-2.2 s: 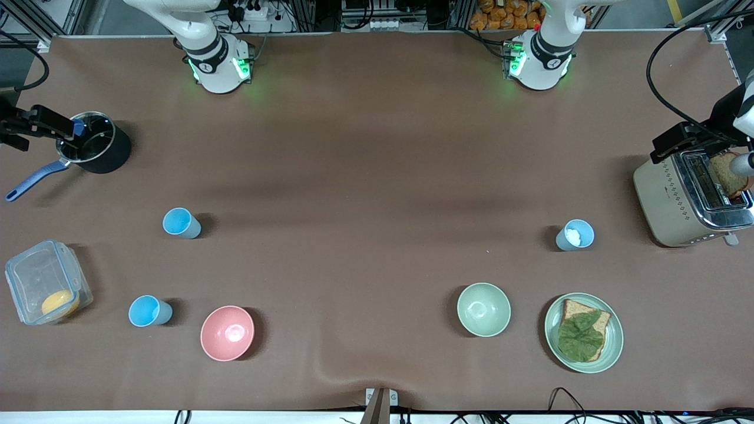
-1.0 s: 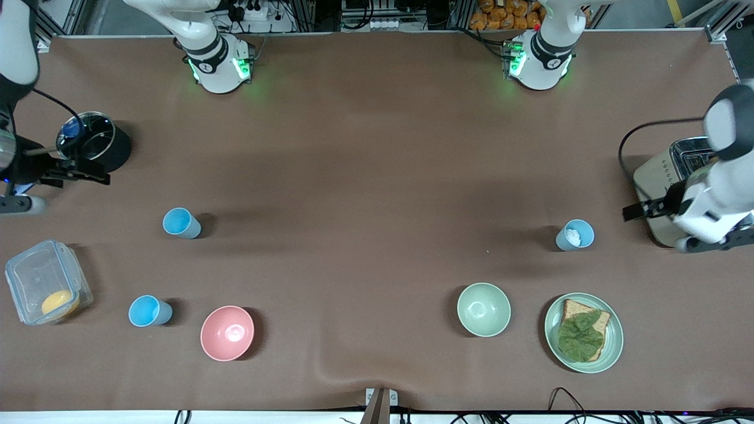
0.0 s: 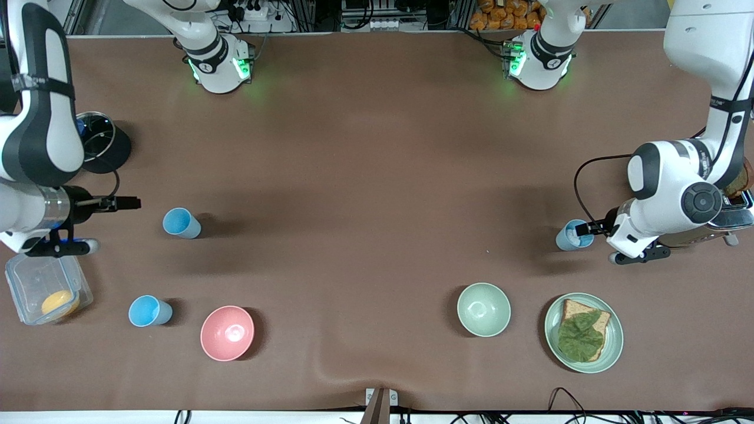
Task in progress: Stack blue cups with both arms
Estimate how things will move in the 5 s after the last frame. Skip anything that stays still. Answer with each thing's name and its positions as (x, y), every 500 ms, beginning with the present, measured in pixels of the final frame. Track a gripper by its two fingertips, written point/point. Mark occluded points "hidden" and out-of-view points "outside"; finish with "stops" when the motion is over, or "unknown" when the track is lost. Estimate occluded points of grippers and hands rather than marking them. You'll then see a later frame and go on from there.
blue cup with white contents: (575, 236) (569, 237) (563, 238) (507, 227) (441, 215) (383, 206) (375, 206) stops
empty blue cup: (181, 223) (181, 223) (181, 223) (181, 223) (181, 223) (181, 223) (180, 221) (191, 207) (257, 187) (311, 179) (360, 175)
robot's left gripper: (580, 232)/(608, 227) (583, 233)/(591, 231) (578, 236)/(580, 236) (521, 227)/(522, 227) (429, 202)/(430, 201) (391, 199)/(392, 198) (383, 199)/(384, 198) (374, 214)/(392, 199) (392, 202)/(416, 180) (454, 214)/(483, 193) (560, 218)/(597, 205)
robot's right gripper: (101, 205)/(138, 203) (120, 225)/(154, 224) (133, 230)/(165, 229) (148, 223)/(178, 222) (154, 217)/(183, 216) (163, 220)/(178, 220) (169, 222)/(171, 222) (176, 208)/(177, 208) (245, 185)/(246, 185) (308, 170)/(309, 170) (347, 173)/(348, 173)

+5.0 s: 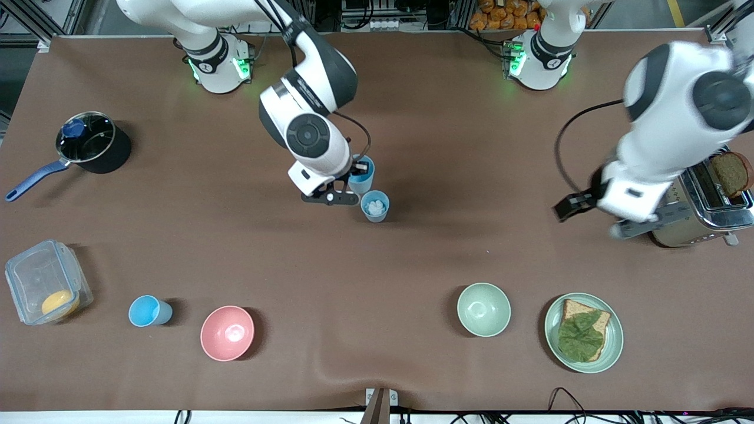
empty blue cup: (360, 175) (368, 188) (376, 192) (378, 194) stops
robot's left gripper: (560, 218)/(597, 205) (598, 187)/(642, 175) (625, 178)/(671, 166) (638, 170)/(684, 159) (634, 171)/(680, 160) (628, 171)/(674, 161) (628, 171)/(674, 161) (629, 169)/(676, 160) (625, 165)/(671, 156) stops
robot's right gripper: (347, 173)/(348, 173) (355, 186)/(356, 187) (362, 189)/(363, 189) (364, 191)/(366, 191) (363, 192)/(365, 192) (355, 193)/(374, 194) (320, 197)/(356, 201) (199, 210)/(239, 209) (112, 178)/(157, 174) (62, 151)/(107, 151) (63, 150)/(109, 148)

